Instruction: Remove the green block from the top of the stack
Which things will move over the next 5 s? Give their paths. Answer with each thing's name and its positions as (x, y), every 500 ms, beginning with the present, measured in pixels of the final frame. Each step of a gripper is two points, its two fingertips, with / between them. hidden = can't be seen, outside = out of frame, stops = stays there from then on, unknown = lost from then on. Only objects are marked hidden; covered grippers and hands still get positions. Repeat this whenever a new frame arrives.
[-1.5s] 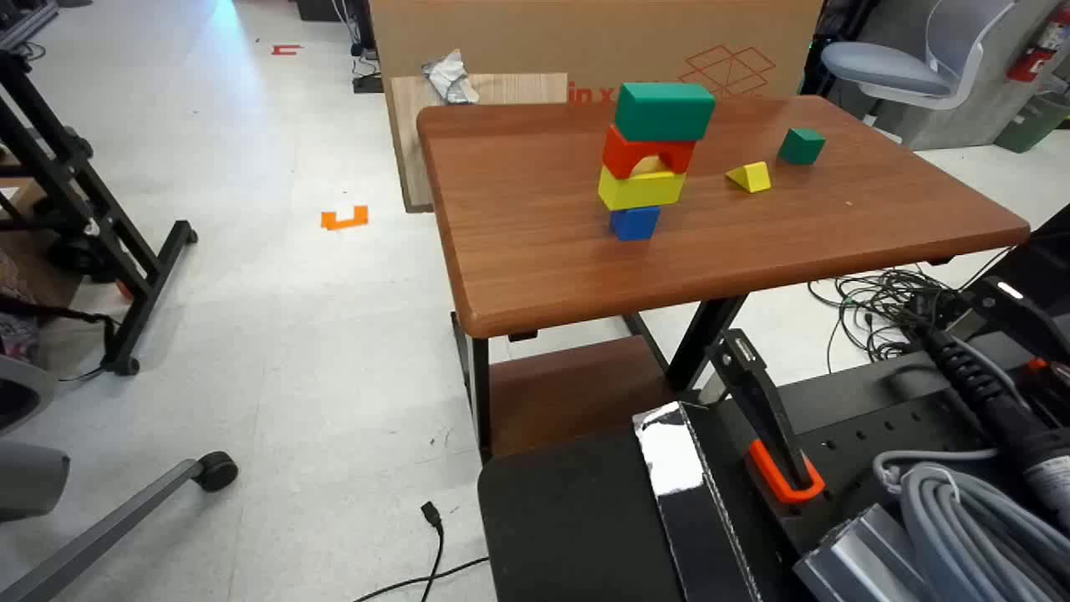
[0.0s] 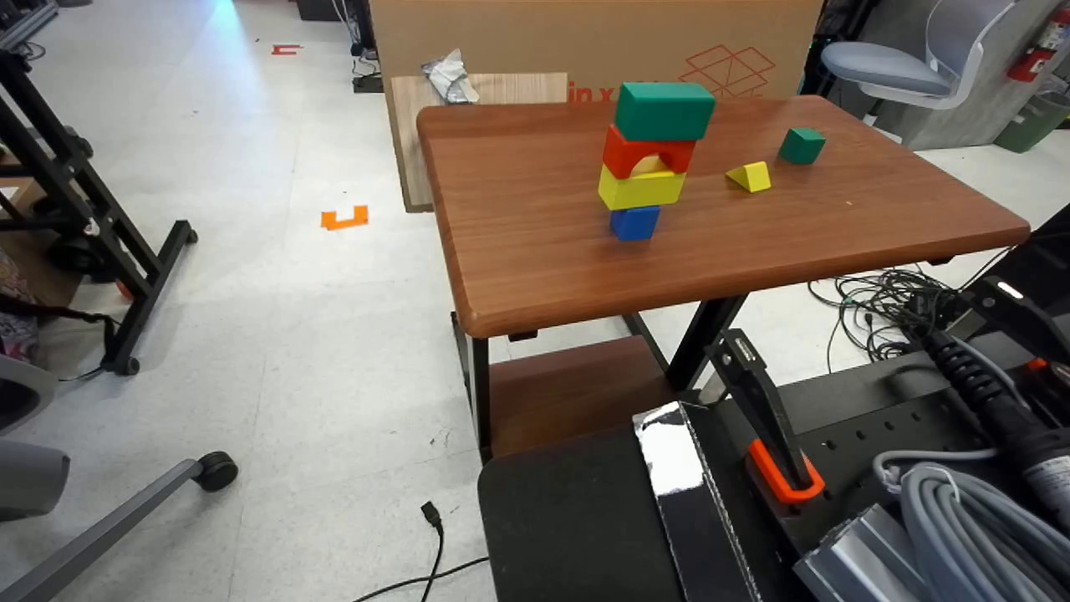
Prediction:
green rectangular block: (664, 112) (664, 112) (664, 112) (664, 112) (664, 112) (666, 108) (684, 85) (747, 59) (741, 97) (719, 124) (698, 132)
black two-finger gripper: outside outside (637, 75)/(771, 74) (618, 83)/(744, 81) (610, 94)/(726, 91) (623, 111)/(711, 104) (644, 89)/(727, 81) (710, 65)/(785, 52) (712, 102)/(774, 89) (693, 126)/(745, 116) (670, 119)/(725, 110)

